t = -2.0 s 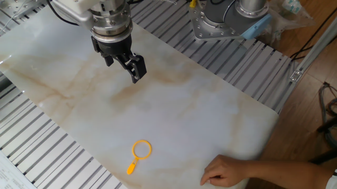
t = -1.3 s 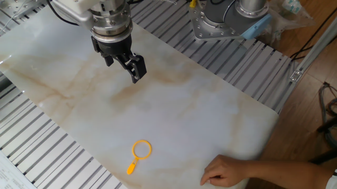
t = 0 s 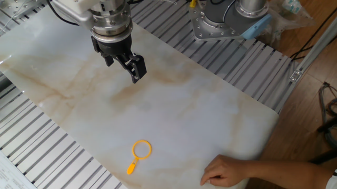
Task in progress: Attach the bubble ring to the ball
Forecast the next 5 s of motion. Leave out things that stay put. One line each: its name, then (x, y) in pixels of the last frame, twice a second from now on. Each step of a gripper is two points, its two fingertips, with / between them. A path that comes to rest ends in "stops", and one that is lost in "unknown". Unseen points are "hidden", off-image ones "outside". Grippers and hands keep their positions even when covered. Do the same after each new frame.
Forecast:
gripper: (136, 78)/(113, 63) (125, 73)/(125, 73) (121, 82)/(120, 81) (121, 87)/(121, 87) (124, 100)/(123, 100) (125, 104)/(125, 104) (130, 99)/(130, 98) (132, 110)/(126, 105) (130, 133)/(125, 129) (132, 136)/(123, 130) (134, 147)/(125, 140)

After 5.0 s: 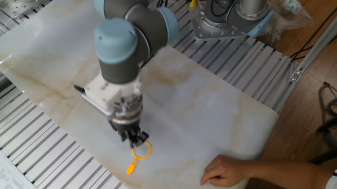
yellow bubble ring with handle: (139, 156) (139, 156) (139, 156) (139, 156) (138, 151) (130, 141) (117, 123) (108, 98) (107, 92) (108, 79) (113, 60)
gripper: (134, 144)/(125, 138) (137, 158)/(127, 150) (137, 167)/(128, 160) (135, 171)/(127, 164) (131, 165)/(130, 165) (126, 158)/(125, 158) (111, 142)/(111, 142) (99, 112)/(99, 112) (98, 103)/(98, 103) (98, 96)/(98, 95) (103, 70)/(103, 70)

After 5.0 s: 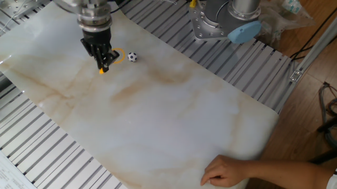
yellow bubble ring with handle: (113, 60) (116, 56) (119, 56) (124, 55) (128, 54) (127, 58) (128, 61) stops
gripper: (104, 69)/(103, 69) (106, 65)/(106, 65) (110, 61)/(110, 61) (117, 56)/(117, 56) (119, 62)/(119, 62) (119, 66)/(119, 66) (119, 69)/(119, 69) (122, 70)/(118, 68) (124, 69)/(118, 65) (123, 65)/(117, 62) (114, 58)/(113, 57)

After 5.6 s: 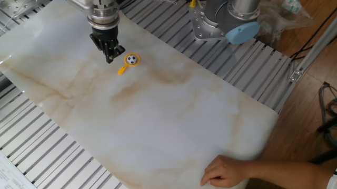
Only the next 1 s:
gripper: (110, 61)/(110, 61) (111, 71)/(105, 68) (115, 98)/(110, 95)

